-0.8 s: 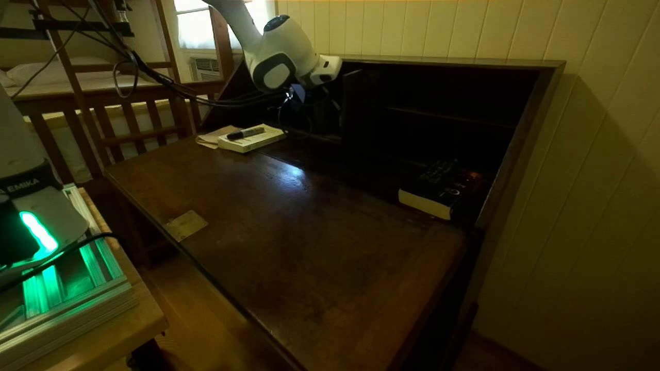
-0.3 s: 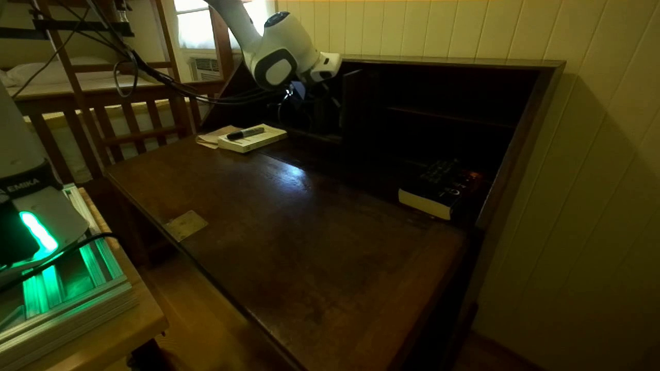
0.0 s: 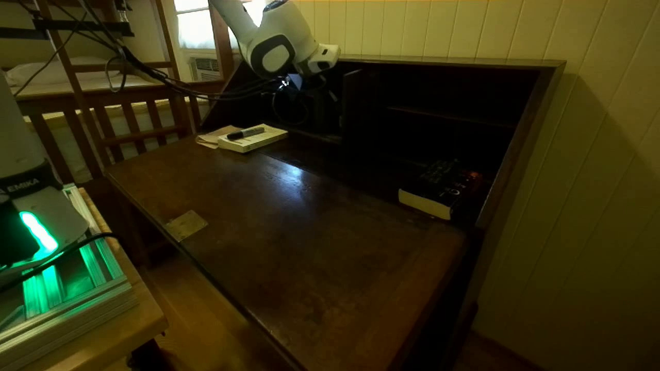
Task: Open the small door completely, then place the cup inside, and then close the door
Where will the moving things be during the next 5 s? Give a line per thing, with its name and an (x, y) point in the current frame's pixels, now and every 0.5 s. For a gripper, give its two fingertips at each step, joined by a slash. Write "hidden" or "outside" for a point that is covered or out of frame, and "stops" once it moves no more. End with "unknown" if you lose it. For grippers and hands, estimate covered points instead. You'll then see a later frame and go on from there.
gripper: (342, 114)/(342, 114) (334, 112)/(334, 111) (330, 101)/(330, 101) (336, 89)/(334, 88) (337, 78)/(330, 73) (330, 71)/(323, 66) (325, 56)/(315, 53) (327, 43)/(311, 43) (348, 45)/(329, 46) (349, 67)/(329, 65) (347, 76)/(325, 70)

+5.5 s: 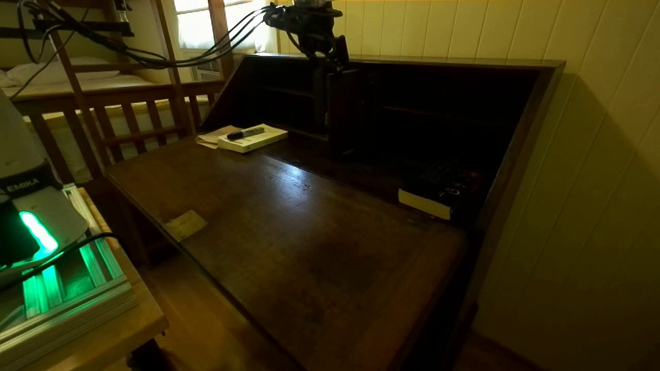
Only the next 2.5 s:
gripper: (338, 79)/(316, 70) (326, 83)/(305, 72) (323, 81)/(304, 69) (322, 80)/(303, 68) (322, 73)/(306, 60) (316, 71)/(302, 60)

